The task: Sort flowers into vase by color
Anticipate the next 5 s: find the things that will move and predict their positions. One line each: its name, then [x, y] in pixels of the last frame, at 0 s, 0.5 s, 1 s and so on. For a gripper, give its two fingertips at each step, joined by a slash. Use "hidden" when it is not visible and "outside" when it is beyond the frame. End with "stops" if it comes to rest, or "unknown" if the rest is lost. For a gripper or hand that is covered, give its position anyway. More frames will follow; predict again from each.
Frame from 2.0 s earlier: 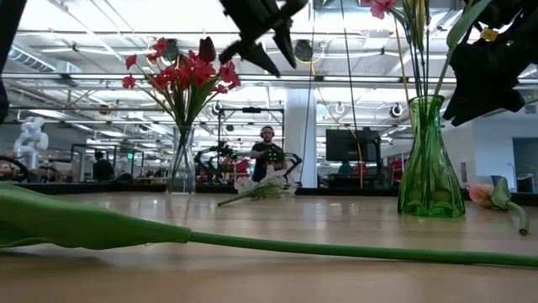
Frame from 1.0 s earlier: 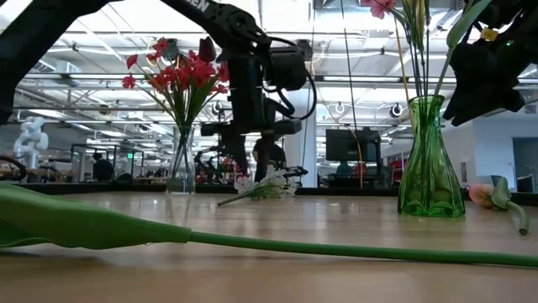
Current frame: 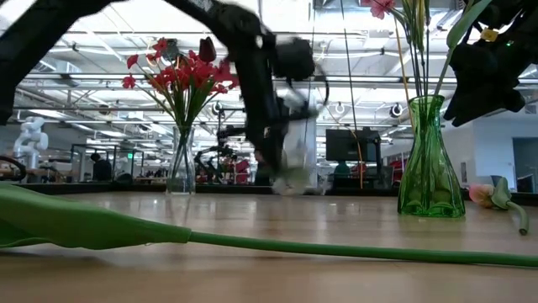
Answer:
white flower sprig: [290, 171] [293, 15] [253, 7] hidden hidden [435, 24] [426, 35] [425, 42] [423, 45] [419, 47] [415, 49]
green glass vase: [430, 167] [430, 167] [430, 167] [430, 167] [430, 167] [430, 167] [430, 167] [428, 167] [421, 167] [412, 168] [403, 168]
robot's left gripper: [274, 174]/[275, 174] [281, 31]/[282, 30] outside outside outside outside outside outside [432, 62]/[433, 61] [411, 87]/[419, 84] [411, 82]/[419, 78]
robot's right gripper: [446, 121]/[454, 126] [446, 121]/[454, 126] [448, 122]/[455, 127] [467, 132]/[477, 137] stops

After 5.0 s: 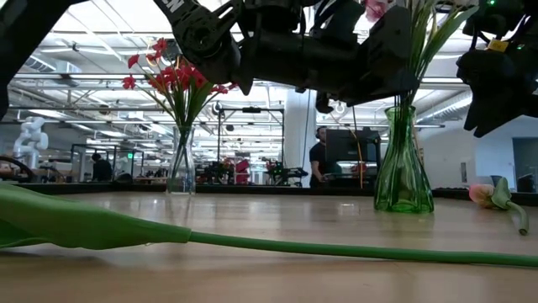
robot's left gripper: [411, 82]/[419, 78] [409, 87]/[430, 74] [375, 57]/[393, 42] [289, 85]/[304, 78] [225, 106]/[230, 106] [214, 97]/[219, 93] [224, 91]/[235, 82] [222, 90]/[233, 77] [214, 92]/[219, 78] stops
robot's right gripper: [468, 131]/[477, 137] [468, 131]/[477, 137] [469, 131]/[477, 137] [487, 112]/[498, 118] [498, 42]/[498, 42] [505, 20]/[506, 20] outside outside outside [505, 151]/outside [501, 211]/outside

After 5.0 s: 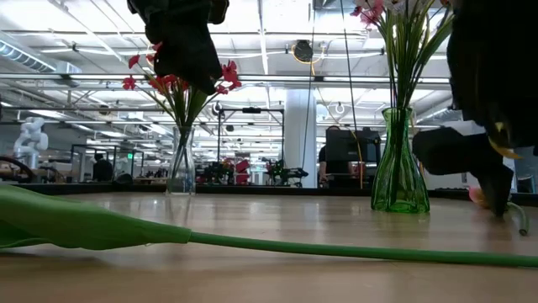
pink tulip: [498, 199] [469, 198] [525, 202] hidden [479, 24] [443, 36] [384, 30] [369, 38] [311, 10] hidden hidden
robot's left gripper: [213, 92]/[220, 76] [215, 90]/[222, 74] [220, 87]/[228, 69] [224, 84]/[232, 66] [224, 84]/[231, 65] [234, 72]/[239, 50] [232, 74]/[238, 52] [232, 74]/[238, 52] [233, 74]/[237, 52] [233, 74]/[237, 52] [201, 70]/[197, 52]
robot's right gripper: [501, 211]/outside [534, 218]/[536, 218] outside outside outside outside outside [340, 10]/[340, 10] [340, 28]/[340, 28] outside outside

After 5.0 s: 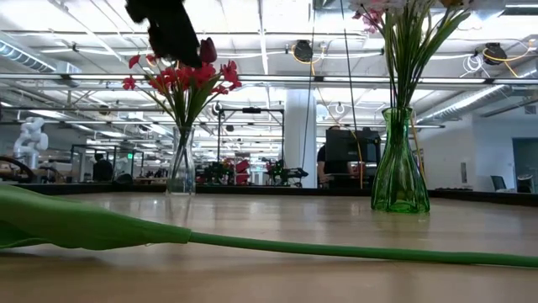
white flower sprig: [412, 49] [412, 49] [412, 49] [413, 49] [417, 49] [419, 49] [419, 49] [419, 49] [420, 53] [425, 56] [431, 57]
green glass vase: [399, 168] [399, 168] [399, 168] [400, 168] [405, 168] [408, 168] [408, 168] [408, 168] [410, 168] [417, 168] [429, 168]
pink tulip: hidden hidden hidden [374, 12] [380, 14] [383, 15] [383, 15] [380, 17] [367, 24] [352, 29] [349, 29]
robot's left gripper: [201, 70]/[197, 52] [141, 14]/outside [123, 20]/outside [133, 16]/outside [143, 14]/outside [142, 15]/outside [142, 15]/outside [140, 15]/outside stops
robot's right gripper: outside outside outside outside outside outside outside outside [339, 21]/[339, 21] [344, 41]/[344, 41] [359, 59]/[359, 59]

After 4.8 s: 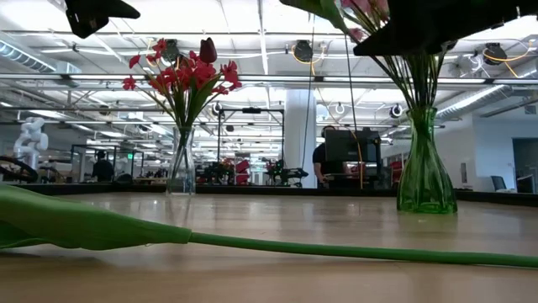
white flower sprig: [429, 57] [434, 56] [438, 55] [439, 53] [441, 50] stops
green glass vase: [425, 168] [435, 168] [441, 167] stops
pink tulip: [348, 29] [351, 30] [366, 30] [389, 31] [397, 36] [400, 38] stops
robot's left gripper: [139, 14]/outside [139, 13]/outside [139, 13]/outside [151, 18]/outside [233, 4]/outside outside outside [291, 24]/outside [276, 37]/[289, 1] [36, 40]/outside outside
robot's right gripper: [356, 53]/[356, 53] [364, 62]/[364, 62] [369, 53]/[371, 54] [372, 38]/[375, 39] [383, 17]/[385, 20] [398, 8]/[402, 14] outside outside outside outside outside

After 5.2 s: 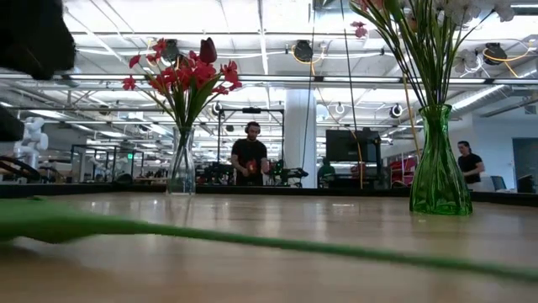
red tulip with long stem: [151, 230] [79, 215] [79, 215] [79, 215] [79, 215] [79, 215] [97, 219] [133, 205] [165, 117] [198, 29] [171, 25]
robot's left gripper: outside [41, 100]/[46, 95] [69, 98]/[99, 86] [119, 196]/[166, 179] [76, 162]/[128, 153] [51, 184]/[101, 179] [51, 250]/[96, 249] [127, 221]/[130, 221] [202, 107]/[202, 107] outside outside

